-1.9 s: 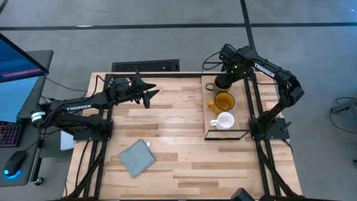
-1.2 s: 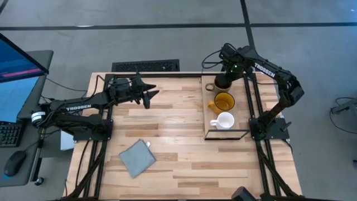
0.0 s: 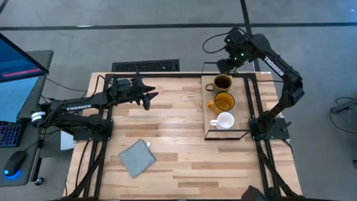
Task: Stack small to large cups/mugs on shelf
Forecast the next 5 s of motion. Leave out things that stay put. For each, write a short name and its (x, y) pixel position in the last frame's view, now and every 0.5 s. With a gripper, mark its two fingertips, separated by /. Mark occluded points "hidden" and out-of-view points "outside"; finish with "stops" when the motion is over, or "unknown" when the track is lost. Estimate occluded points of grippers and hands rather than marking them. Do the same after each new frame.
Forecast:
robot's left gripper: (155, 88)/(158, 92) (155, 87)/(158, 92) (155, 87)/(158, 92) (156, 84)/(159, 88) (152, 78)/(156, 82) (148, 77)/(152, 81) (136, 81)/(139, 85) (134, 88)/(137, 91) (134, 91)/(137, 94) (130, 92)/(132, 95) (133, 94)/(136, 97)
robot's right gripper: (227, 68)/(230, 67) (229, 62)/(233, 61) (239, 58)/(243, 56) (250, 59)/(254, 57) (248, 81)/(250, 79) stops

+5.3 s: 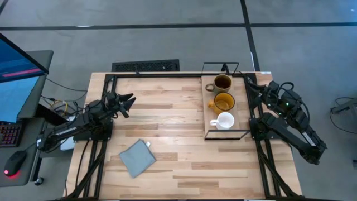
robot's right gripper: (246, 86)/(248, 83) (248, 82)/(251, 80) (242, 83)/(245, 81) (239, 83)/(241, 82) (238, 84)/(240, 83) stops

